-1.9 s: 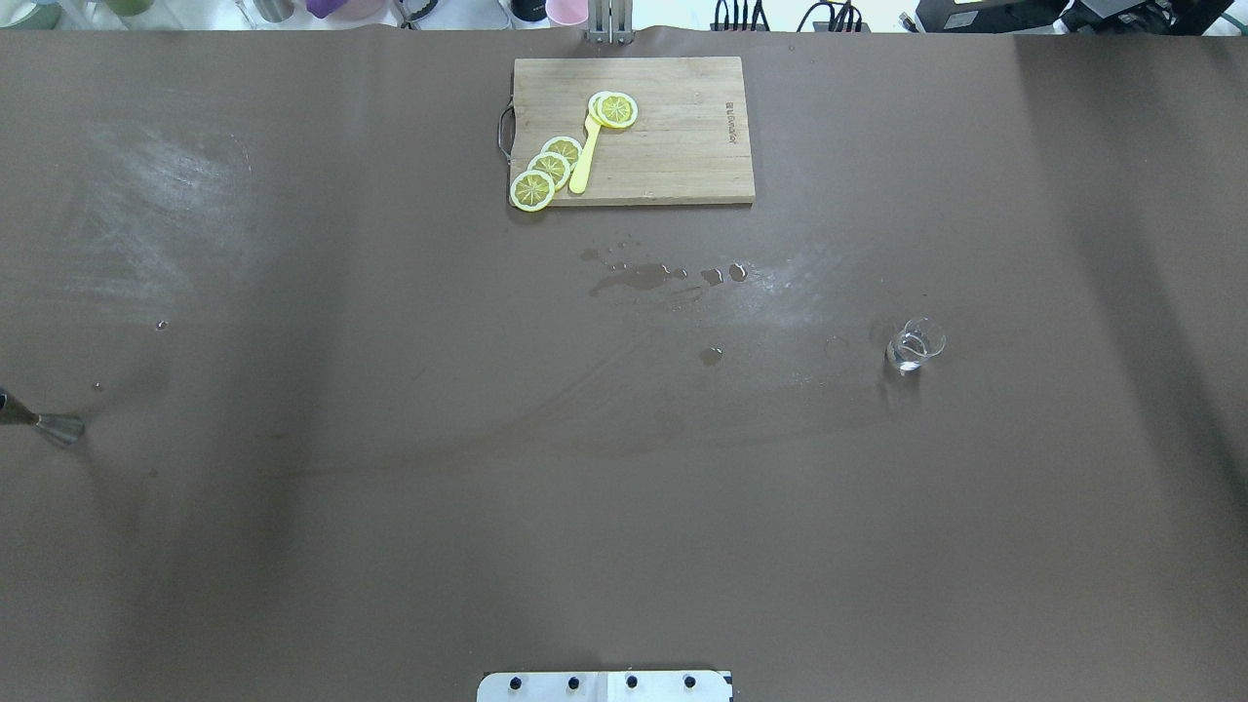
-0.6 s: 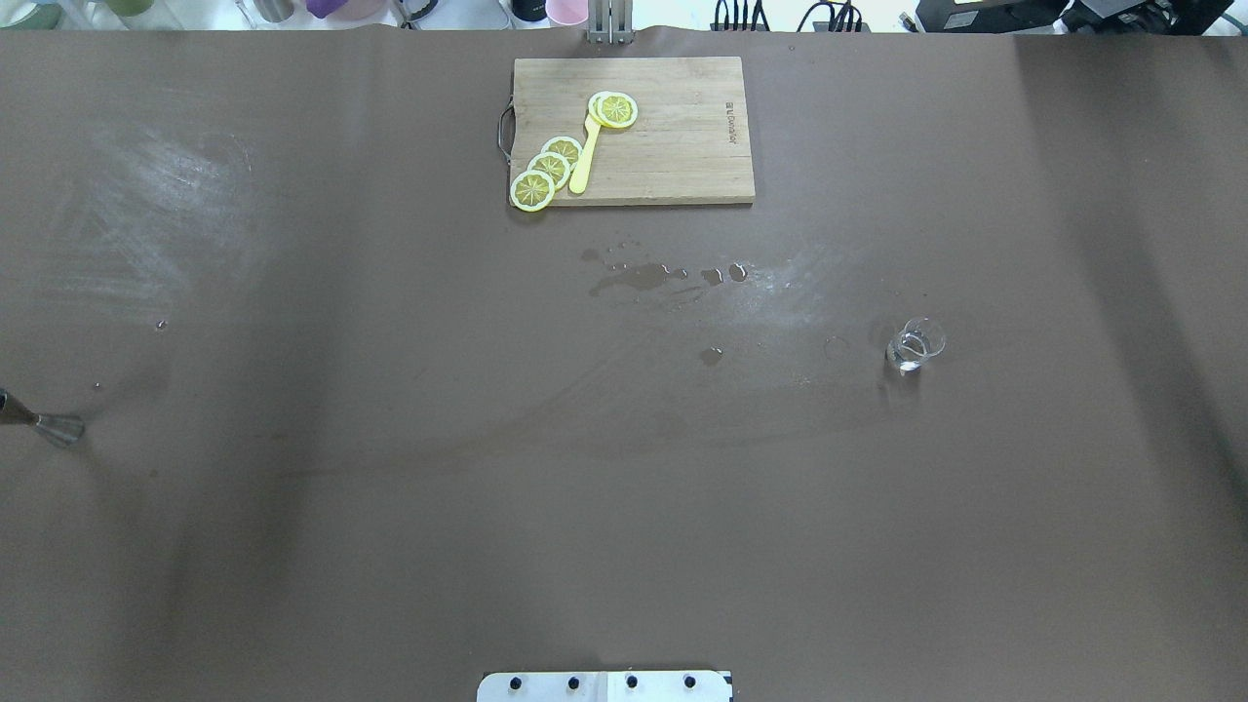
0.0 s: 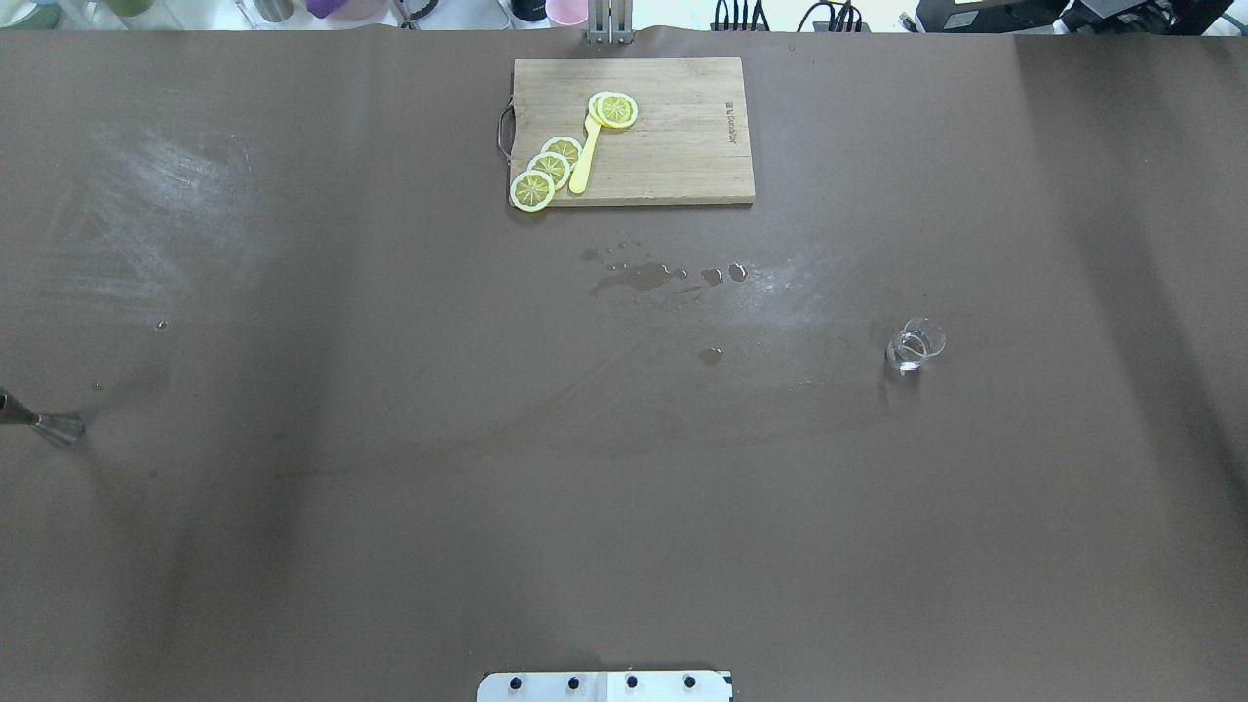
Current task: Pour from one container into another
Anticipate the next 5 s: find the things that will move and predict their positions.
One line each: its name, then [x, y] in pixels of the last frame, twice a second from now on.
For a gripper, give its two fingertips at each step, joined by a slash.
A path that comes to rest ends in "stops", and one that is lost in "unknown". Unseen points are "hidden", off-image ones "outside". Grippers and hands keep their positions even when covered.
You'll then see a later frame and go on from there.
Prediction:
robot's right gripper: outside outside outside outside outside outside outside outside outside [1214, 223]/[1237, 166] [1129, 266]/[1142, 207]

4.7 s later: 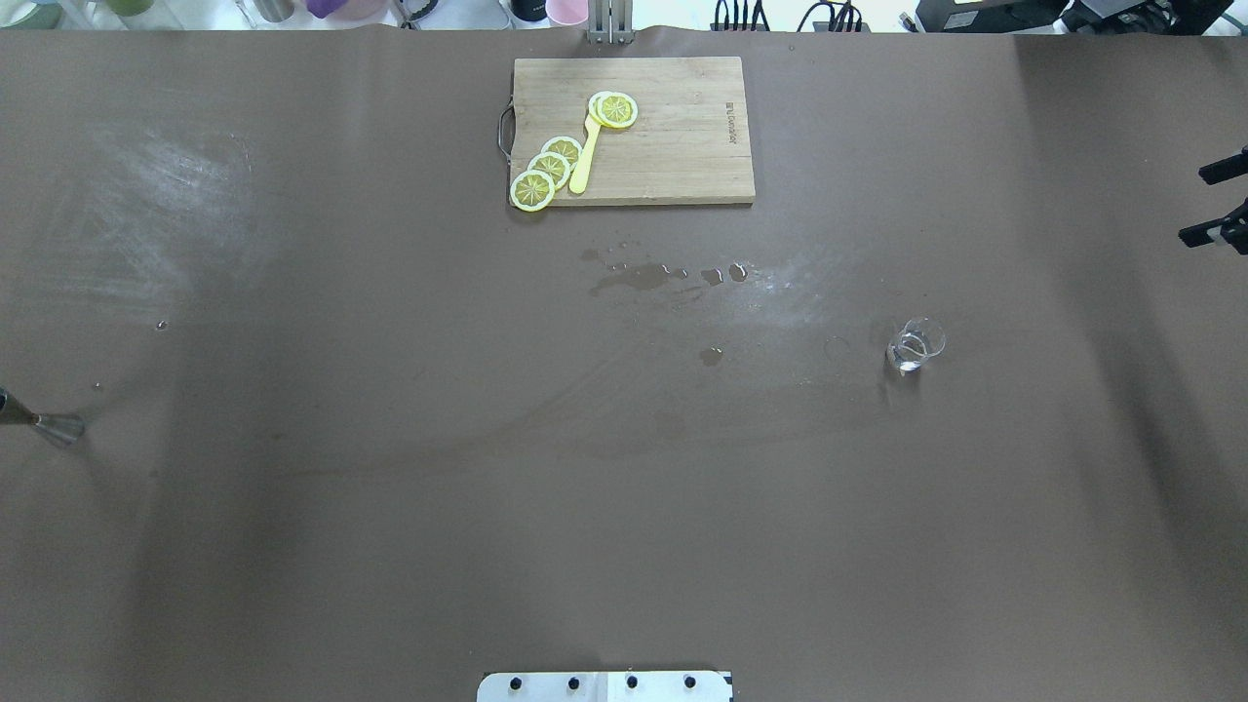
robot's right gripper: [1179, 239]/[1197, 182] [1113, 279]/[1123, 218] [1069, 317]/[1073, 251] [1019, 355]/[1019, 287] [1001, 380]/[997, 313] [987, 391]/[981, 323] [965, 367]/[961, 301] [950, 363]/[945, 298] [932, 371]/[925, 305] [923, 376]/[916, 310] [915, 378]/[908, 318]

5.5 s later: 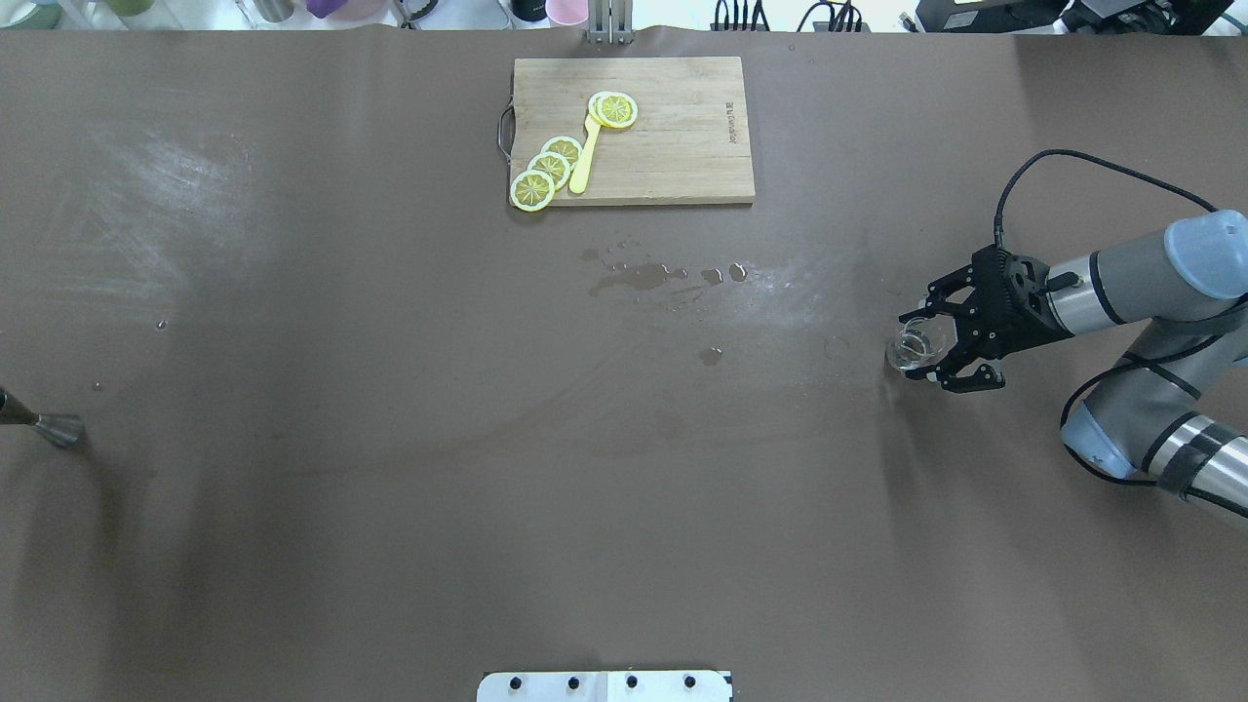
small clear glass cup: [915, 347] [915, 346] [915, 343] [928, 325] [949, 292] [963, 253] [958, 214] [945, 184] [935, 179] stops
robot's left gripper: outside outside outside outside outside outside outside/[9, 409] outside/[25, 419] outside/[30, 422] outside/[46, 434] outside/[42, 433]
robot's right gripper: [907, 375]/[901, 323] [911, 370]/[905, 320] [911, 363]/[907, 324] [921, 347]/[918, 313] [951, 312]/[949, 277] [954, 274]/[955, 238] [957, 237]/[958, 199] [935, 202]/[935, 165] [924, 201]/[925, 163] stops

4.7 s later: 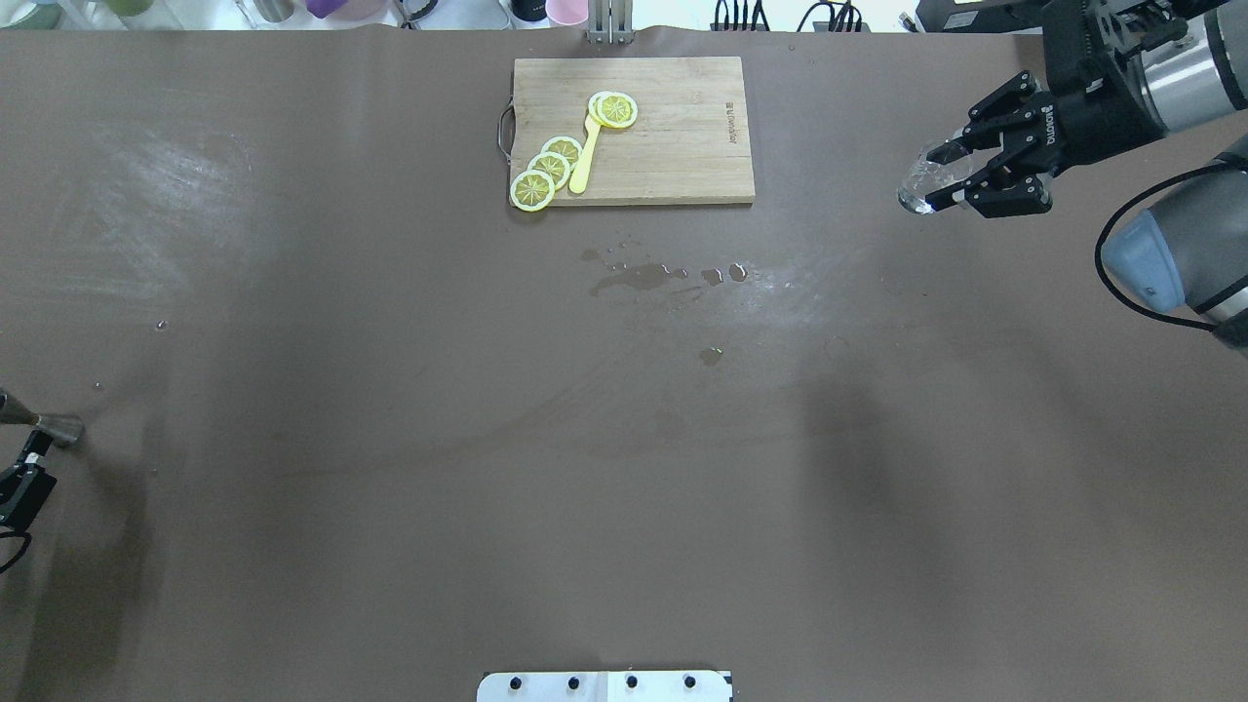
small clear glass cup: [936, 181] [934, 181] [930, 184] [926, 186] [924, 187] [922, 187] [919, 187] [914, 186] stops
metal jigger: [33, 417] [33, 417] [33, 417] [33, 417] [33, 417] [33, 417] [33, 417] [33, 417] [32, 416] [31, 409] [59, 397]
robot's left gripper: outside/[43, 433] outside/[44, 435] outside/[58, 438] outside/[46, 424] [1, 423]/[43, 421] outside/[46, 420] [0, 420]/[47, 417] [7, 418]/[49, 415] [15, 412]/[42, 410] [25, 404]/[43, 403] [84, 387]/[102, 386]
robot's right gripper: [926, 203]/[926, 165] [924, 204]/[925, 166] [922, 206]/[922, 168] [918, 209]/[918, 171] [914, 211]/[915, 174] [914, 211]/[914, 173] [909, 209]/[910, 171] [903, 208]/[904, 170] stops

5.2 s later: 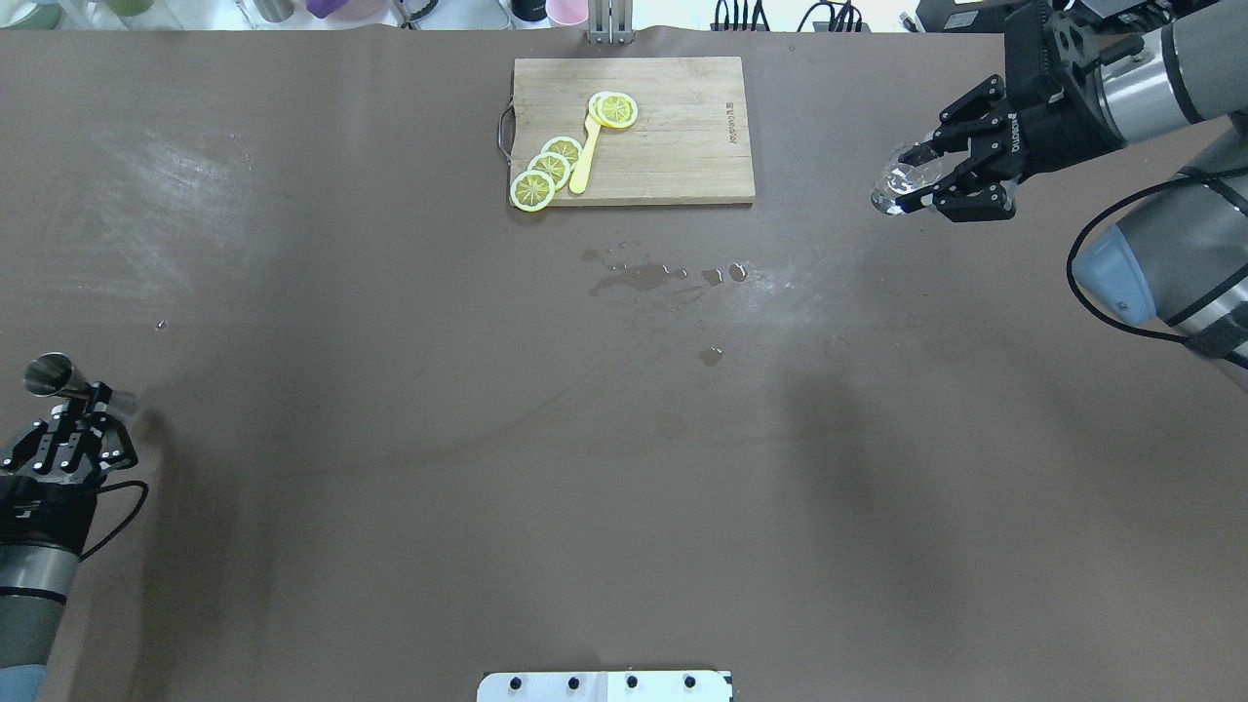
small clear glass cup: [909, 181] [895, 177] [885, 179] [851, 201] [816, 222] [810, 218] [828, 212] [827, 191] [820, 164] [798, 122] [749, 96]
metal jigger: [80, 390] [238, 315] [339, 257] [442, 186] [489, 172] [544, 161] [597, 154] [632, 138] [631, 140] [629, 147] [626, 152]
robot's left gripper: [143, 375]/[161, 375] [253, 331]/[271, 331] [369, 249]/[387, 251] [434, 196]/[452, 199] [471, 184]/[488, 190] [534, 169]/[551, 176] [575, 165]/[591, 173] [610, 153]/[627, 160] [612, 156]/[629, 162] [610, 165]/[627, 171] [607, 169]/[624, 174]
robot's right gripper: [896, 200]/[898, 160] [887, 196]/[891, 155] [869, 206]/[873, 163] [840, 229]/[844, 186] [805, 248]/[807, 205] [803, 247]/[803, 204] [825, 241]/[826, 199] [820, 217]/[821, 176] [815, 176]/[817, 134] [789, 143]/[790, 102] [749, 125]/[748, 84]

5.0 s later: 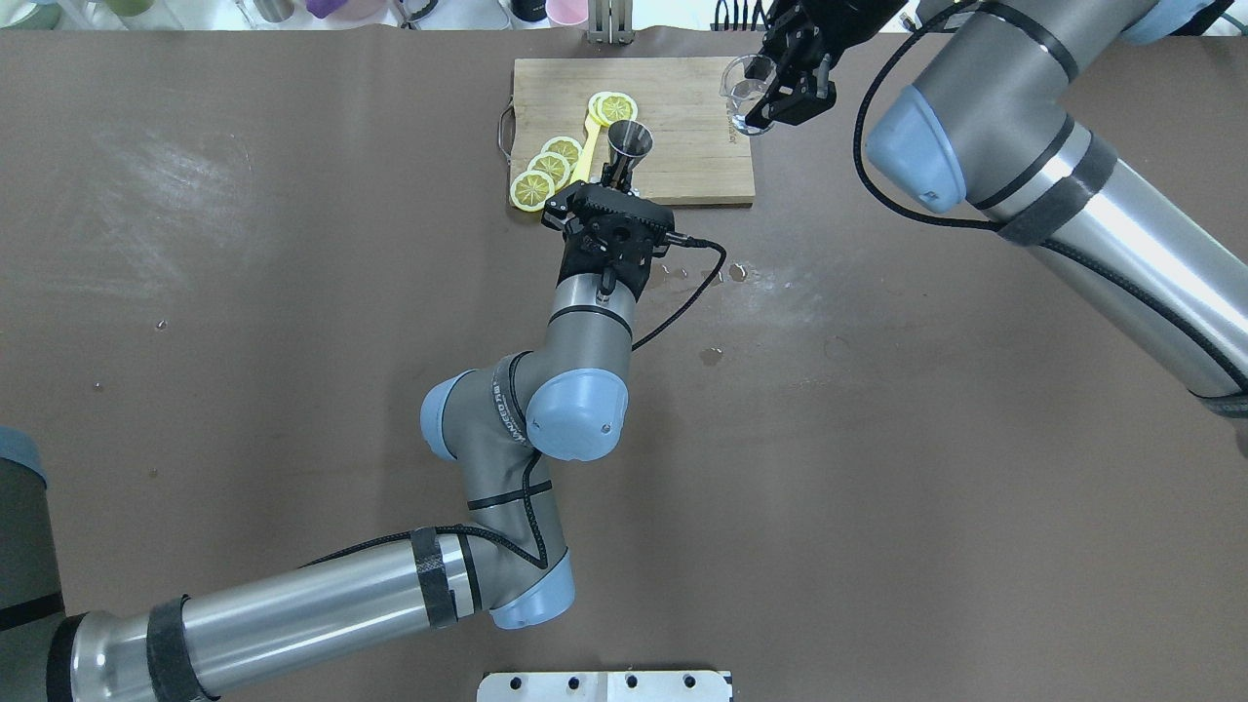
small clear glass cup: [751, 96] [715, 99] [699, 103] [691, 105] hidden hidden hidden hidden hidden hidden hidden
robot's right gripper: [751, 125]/[750, 84] [712, 131]/[710, 92] [703, 131]/[700, 93] [697, 127]/[694, 90] [690, 150]/[685, 112] [685, 156]/[678, 120] [685, 152]/[678, 117] [679, 142]/[670, 108] [663, 142]/[655, 108] stops

